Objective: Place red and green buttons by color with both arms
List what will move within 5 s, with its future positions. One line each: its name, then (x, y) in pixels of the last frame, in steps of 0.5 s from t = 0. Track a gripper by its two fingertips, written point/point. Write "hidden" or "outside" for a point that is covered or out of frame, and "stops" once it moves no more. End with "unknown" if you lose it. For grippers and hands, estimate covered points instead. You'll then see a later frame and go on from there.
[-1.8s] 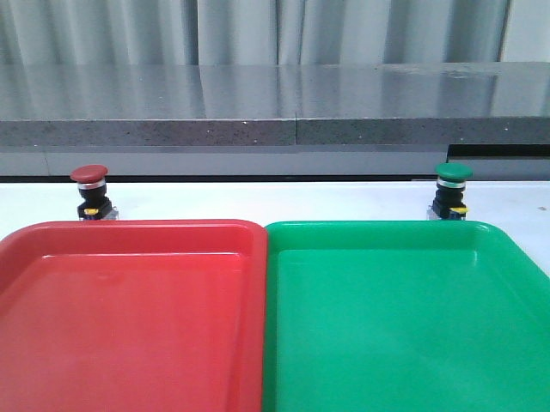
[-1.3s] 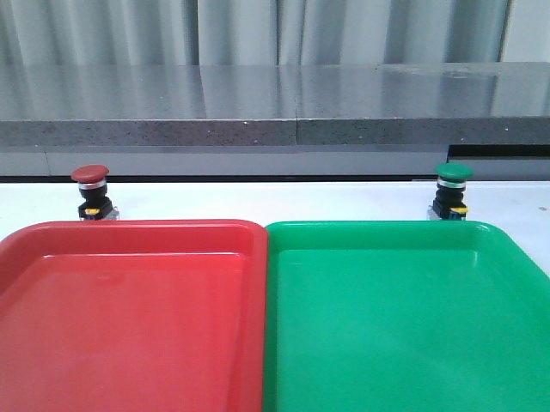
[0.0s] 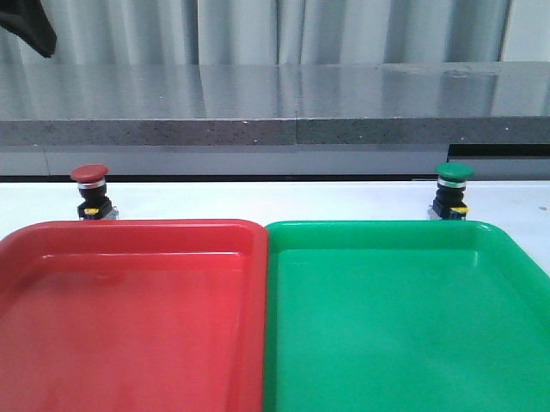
red push button: (94, 195) (94, 195) (94, 195) (93, 187) (91, 174) (91, 152) (74, 192) (52, 255) (41, 284) (36, 283) (35, 283)
robot's left gripper: (7, 86)/(69, 74) (70, 137)/(122, 125) (92, 191)/(141, 182) (96, 210)/(145, 202) (109, 210)/(135, 205) (107, 156)/(134, 151) (81, 167)/(114, 163) (69, 258)/(106, 253) (59, 294)/(100, 287) (48, 292)/(116, 281) (34, 218)/(101, 205)

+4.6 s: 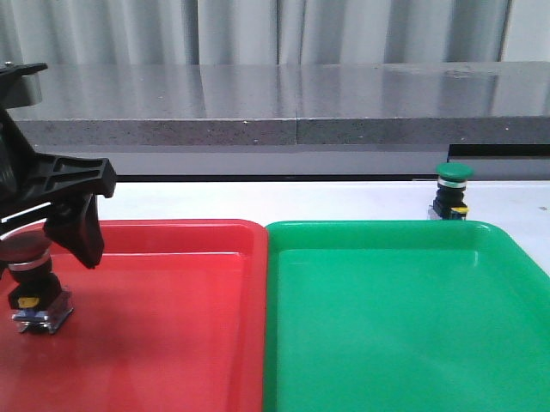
robot's left gripper: (48, 292)/(116, 281) (23, 189)/(83, 175) outside outside outside outside outside stops

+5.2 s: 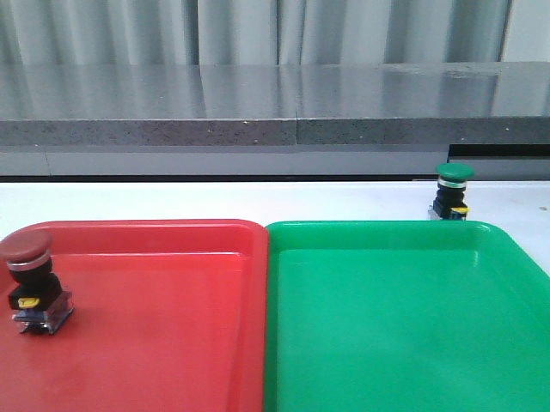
green push button: (450, 195) (450, 195) (450, 195) (451, 195) (453, 183) (451, 149) (420, 223) (404, 283) (400, 302) stops
robot's right gripper: outside (501, 73)/outside (435, 142)/(495, 144) (417, 195)/(473, 197) (430, 200)/(460, 201) (435, 129)/(469, 131) (403, 200)/(444, 202) (368, 293)/(412, 295) (364, 300)/(418, 301) (350, 265)/(424, 267) (468, 143)/(516, 148)

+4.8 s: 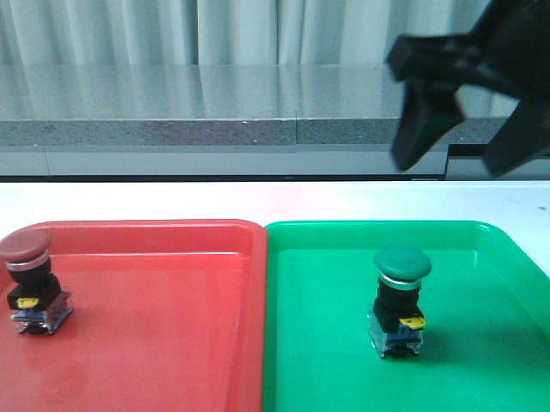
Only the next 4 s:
robot's right gripper: (402, 174)/(472, 182) outside outside outside outside outside outside stops

